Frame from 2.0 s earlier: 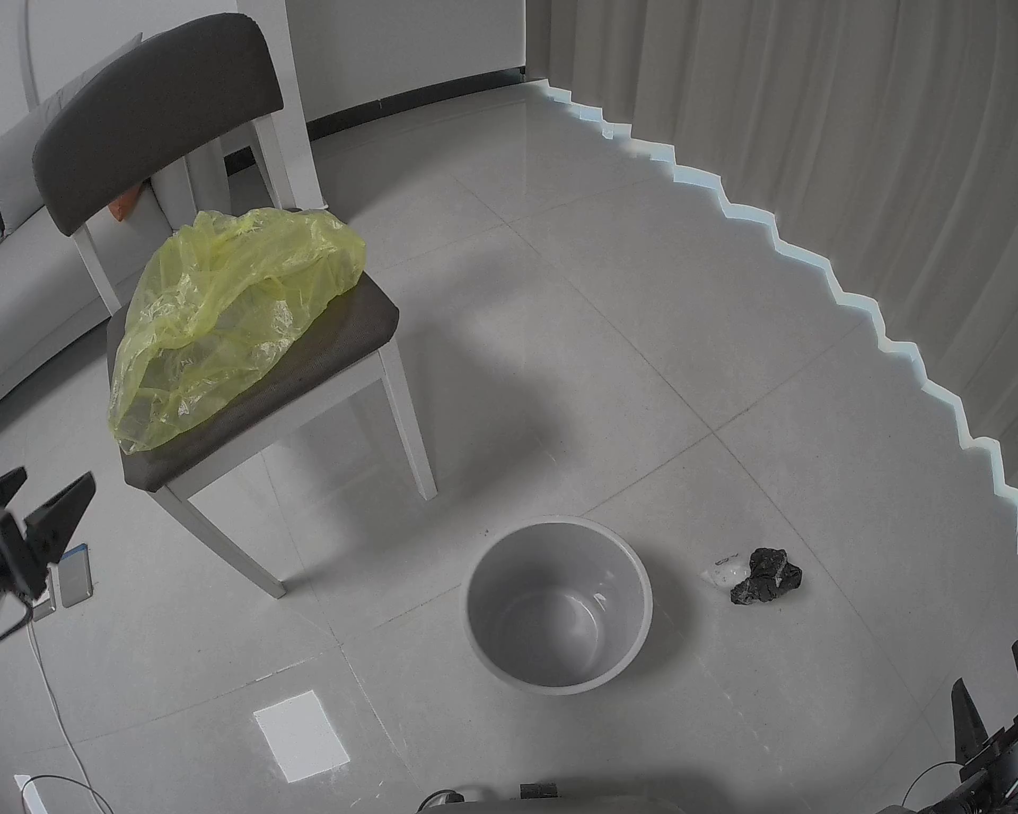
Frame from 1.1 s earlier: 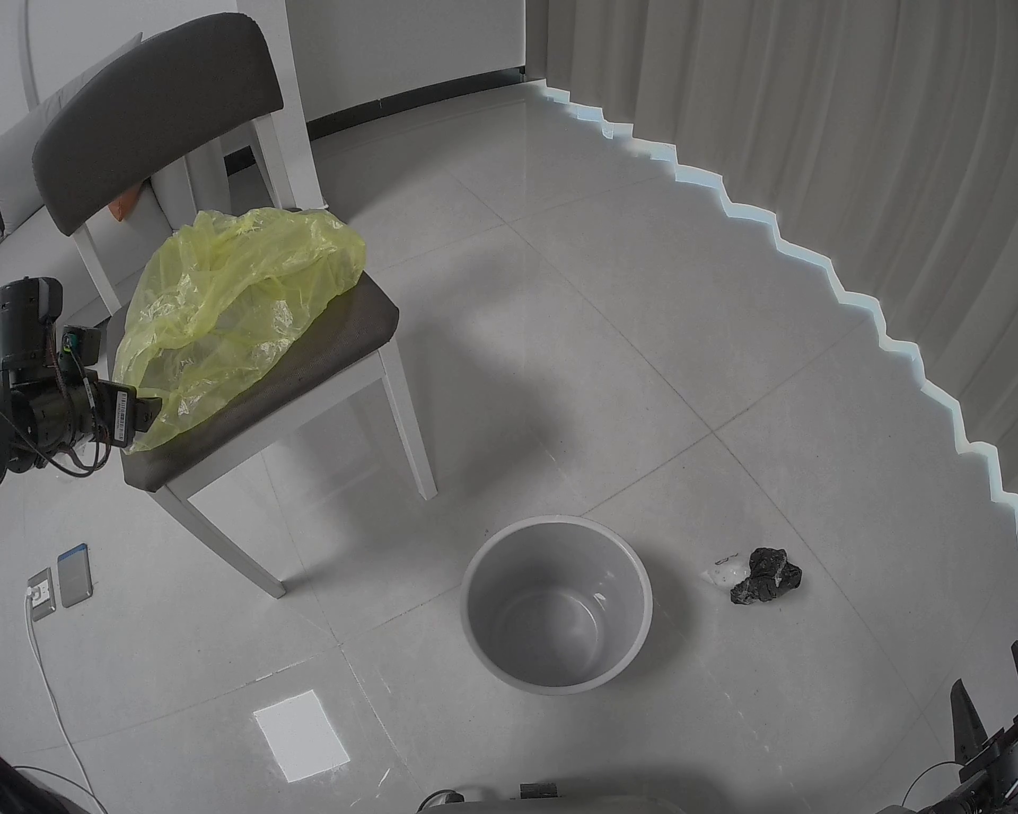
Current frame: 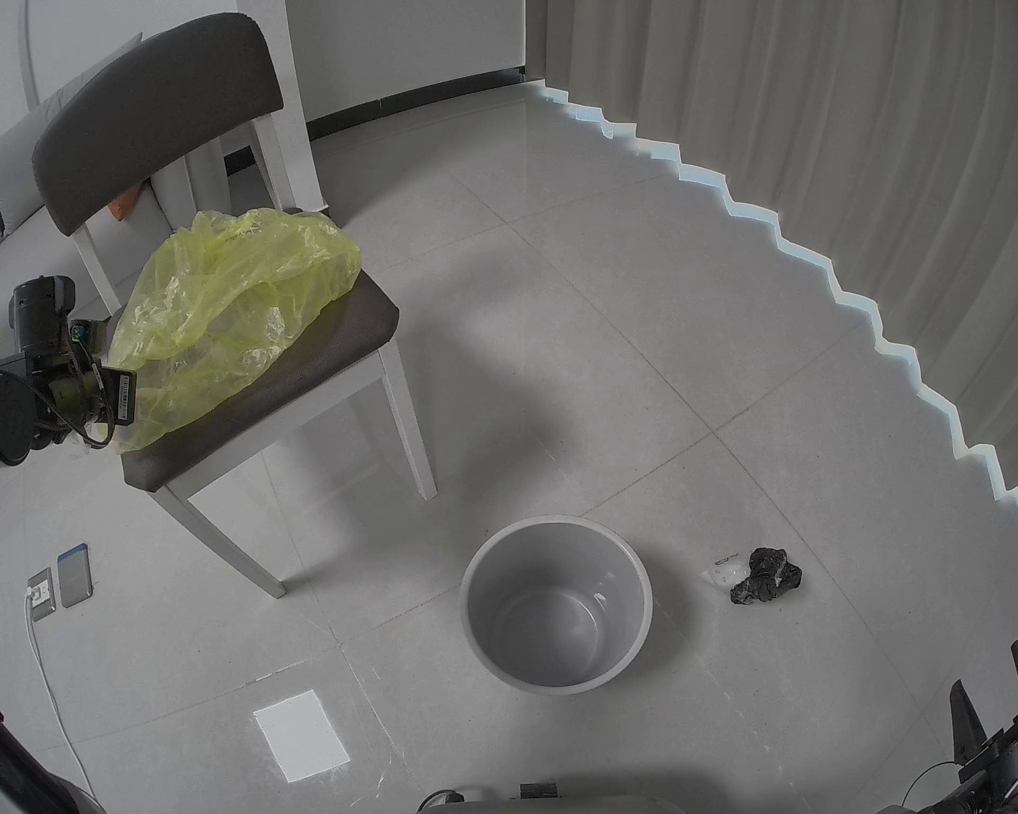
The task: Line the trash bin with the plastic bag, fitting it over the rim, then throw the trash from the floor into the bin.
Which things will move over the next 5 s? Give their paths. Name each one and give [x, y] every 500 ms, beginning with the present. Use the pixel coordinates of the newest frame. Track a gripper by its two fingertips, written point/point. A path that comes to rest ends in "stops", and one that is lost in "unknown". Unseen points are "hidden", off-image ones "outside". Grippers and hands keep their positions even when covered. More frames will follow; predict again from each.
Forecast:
yellow plastic bag: [226, 313] [227, 308] [289, 286] [389, 327] [488, 361] [546, 323] [566, 310] [576, 351] [575, 330] [536, 357] [523, 460]
robot's left gripper: [112, 387]/[126, 390] [135, 344]/[138, 344] [226, 172]/[229, 174] [286, 151]/[289, 155] [408, 101]/[413, 106] [494, 88]/[501, 93] [560, 82]/[568, 86] [613, 87]/[622, 92] [628, 101]/[637, 107] [442, 151]/[449, 152] [376, 353]/[382, 353]
robot's right gripper: [960, 681]/[1015, 646] [1002, 643]/outside outside [977, 307]/[1010, 304] [858, 303]/[898, 299] [788, 381]/[829, 366] [763, 393]/[804, 375] [709, 431]/[753, 413] [721, 443]/[723, 442] [728, 457]/[730, 456] [704, 497]/[707, 496]

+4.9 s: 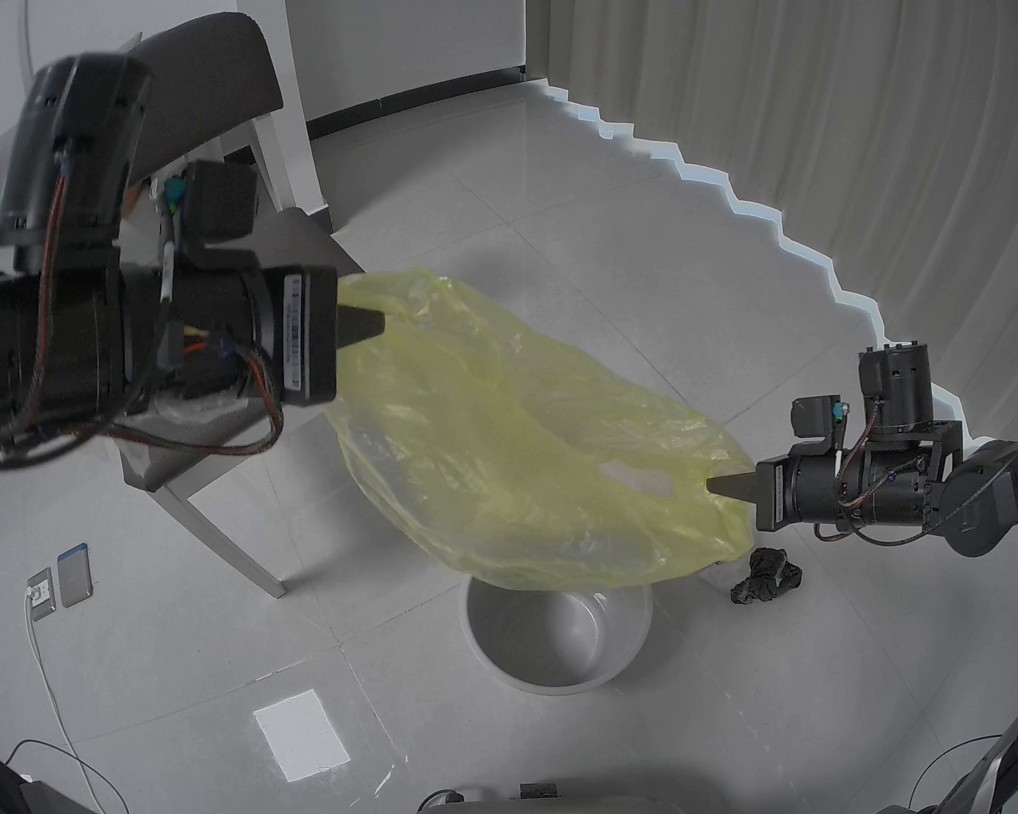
yellow plastic bag: [519, 448] [538, 505] [558, 561] [564, 608] [561, 650] [556, 647] [552, 632] [549, 622] stops
robot's left gripper: [379, 335]/[385, 335] [414, 416]/[420, 416] [468, 495]/[472, 494] [475, 575]/[479, 575] [442, 642]/[446, 642] [440, 602]/[444, 602] [425, 593]/[429, 593] [406, 623]/[410, 623] [424, 631]/[428, 631] [435, 597]/[439, 597] [436, 613]/[440, 613]
robot's right gripper: [711, 486]/[713, 486] [689, 541]/[692, 540] [682, 574]/[684, 573] [675, 602]/[678, 601] [674, 633]/[677, 632] [663, 615]/[665, 613] [671, 597]/[674, 596] [676, 638]/[679, 636] [656, 634]/[658, 633] [666, 600]/[668, 598] [652, 620]/[696, 598]

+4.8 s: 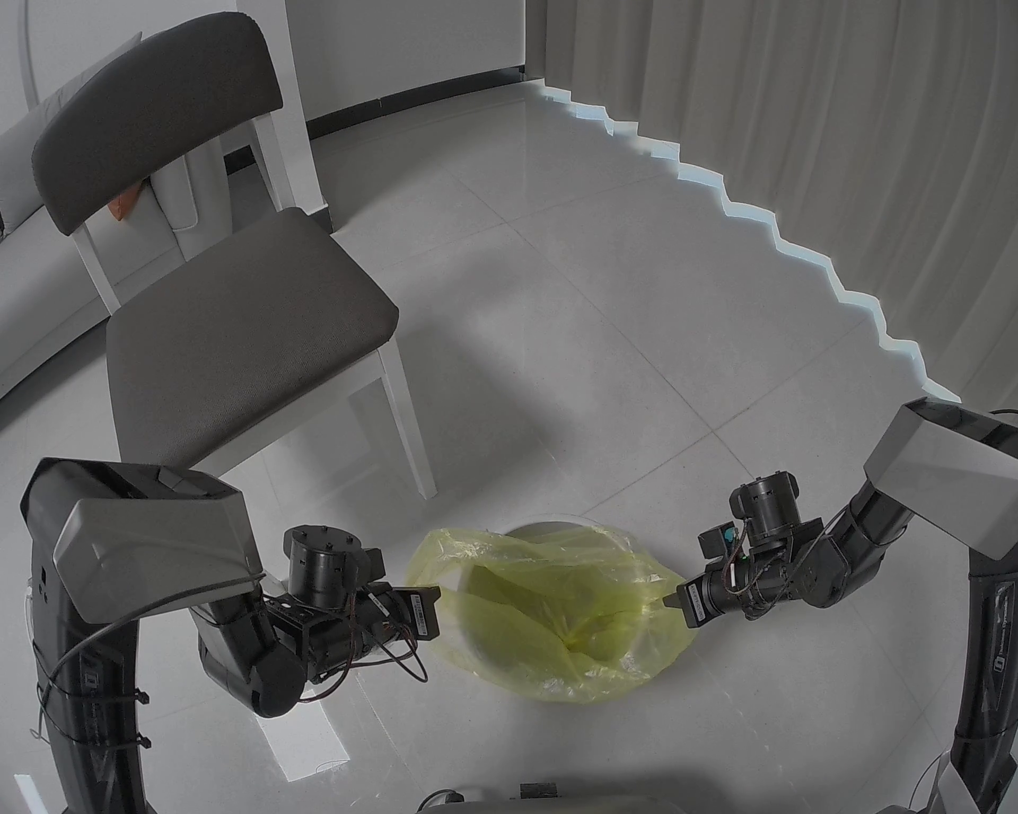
robot's left gripper: [436, 595]/[439, 596] [438, 626]/[442, 627] [441, 635]/[445, 635] [401, 622]/[472, 625] [397, 611]/[468, 613] [396, 609]/[466, 611] [395, 612]/[465, 615] [393, 610]/[462, 612] [381, 606]/[450, 608] [376, 605]/[444, 606] [377, 617]/[445, 618]
robot's right gripper: [666, 602]/[674, 598] [654, 614]/[708, 584] [615, 560]/[671, 528] [567, 576]/[616, 529] [566, 593]/[610, 541] [566, 607]/[604, 547] [568, 610]/[601, 550] [588, 564]/[590, 561] [596, 513]/[598, 510] [598, 499]/[599, 496] [605, 522]/[606, 519]

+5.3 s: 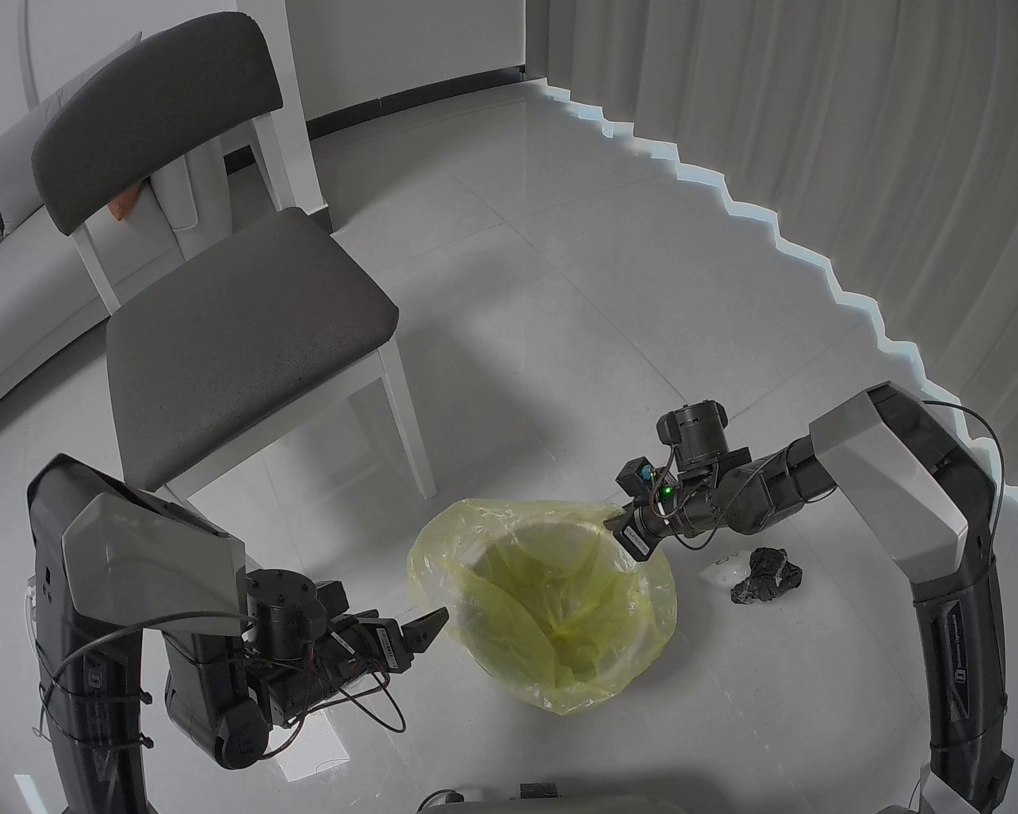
yellow plastic bag: [549, 598] [548, 600] [547, 602] [546, 608] [544, 616] [541, 625] [540, 621] stops
robot's left gripper: [379, 618]/[446, 620] [387, 613]/[453, 615] [406, 616]/[469, 617] [432, 633]/[436, 633] [411, 664]/[415, 664] [396, 702]/[399, 703] [421, 673]/[424, 674] [434, 642]/[437, 642] [428, 635]/[432, 635] [430, 637]/[433, 637] [404, 637]/[457, 638]
robot's right gripper: [607, 525]/[610, 521] [595, 528]/[643, 486] [632, 529]/[682, 486] [655, 539]/[704, 495] [661, 553]/[710, 509] [660, 563]/[708, 518] [659, 567]/[707, 523] [661, 572]/[709, 530] [658, 585]/[705, 542] [625, 589]/[676, 546] [622, 592]/[672, 551]

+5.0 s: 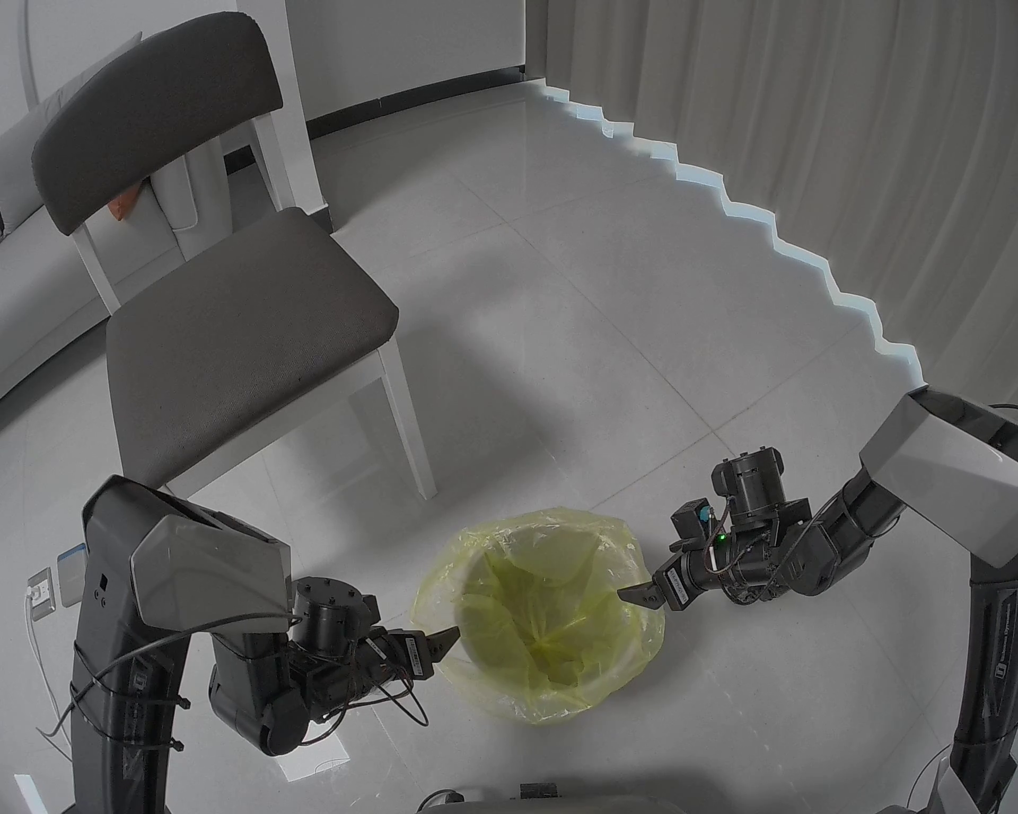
yellow plastic bag: [541, 615] [538, 617] [540, 613] [540, 613] [539, 614] [542, 616] [546, 618] [546, 621] [549, 616] [565, 596] [573, 642]
grey round trash bin: [549, 607] [549, 607] [549, 607] [549, 607] [549, 607] [549, 607] [549, 607] [549, 607] [552, 603] [561, 594] [566, 633]
robot's left gripper: [404, 637]/[457, 638] [391, 628]/[455, 628] [404, 619]/[467, 620] [431, 612]/[447, 612] [435, 621]/[438, 621] [443, 633]/[446, 633] [448, 632]/[451, 632] [442, 636]/[445, 636] [412, 628]/[474, 634] [399, 630]/[462, 637] [394, 635]/[458, 642]
robot's right gripper: [622, 592]/[672, 551] [626, 578]/[677, 542] [654, 565]/[657, 563] [652, 569]/[654, 567] [653, 573]/[655, 572] [650, 581]/[652, 579] [649, 590]/[651, 588] [648, 593]/[650, 592] [635, 606]/[682, 576] [659, 582]/[708, 550] [660, 594]/[709, 560]

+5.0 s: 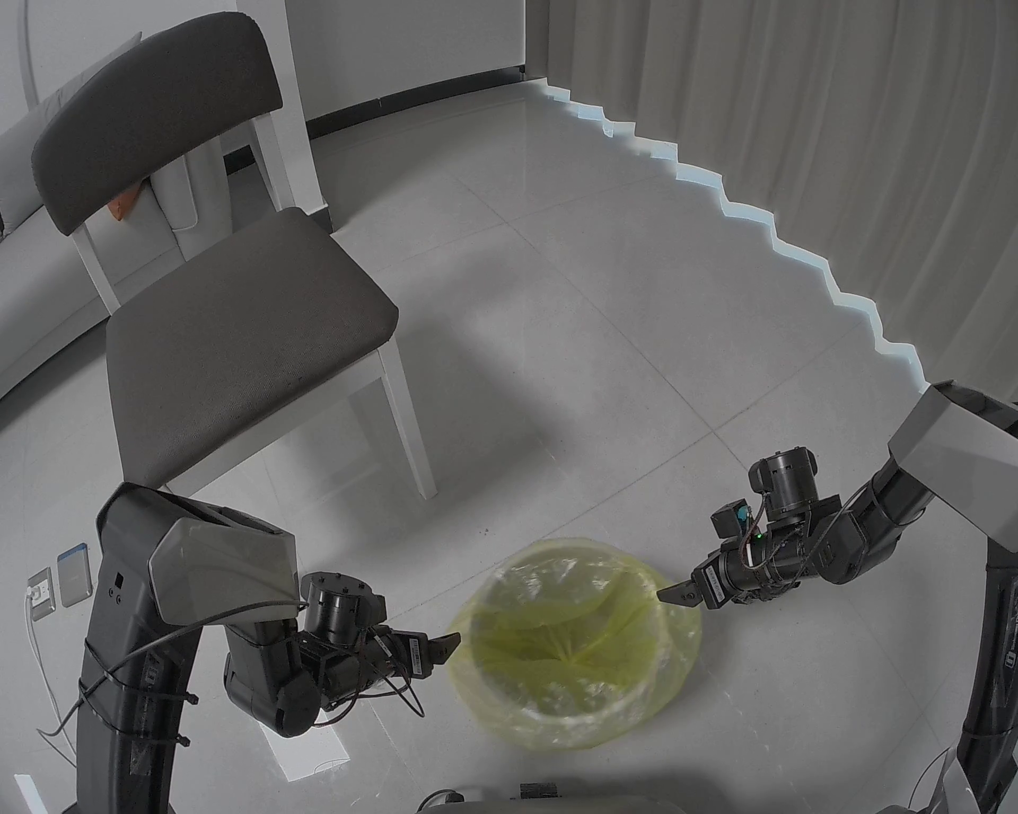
robot's left gripper: [394, 635]/[458, 642] [402, 614]/[467, 621] [460, 567]/[529, 583] [496, 556]/[556, 601] [515, 576]/[533, 590] [508, 573]/[511, 574] [492, 561]/[496, 562] [496, 569]/[499, 570] [495, 561]/[499, 561] stops
robot's right gripper: [660, 594]/[709, 560] [643, 600]/[693, 563] [639, 613]/[688, 573] [666, 619]/[717, 578] [669, 618]/[720, 578] [669, 614]/[720, 574] [666, 612]/[717, 573] [671, 611]/[722, 574] [657, 571]/[709, 543] [651, 590]/[700, 564] [654, 591]/[703, 566]

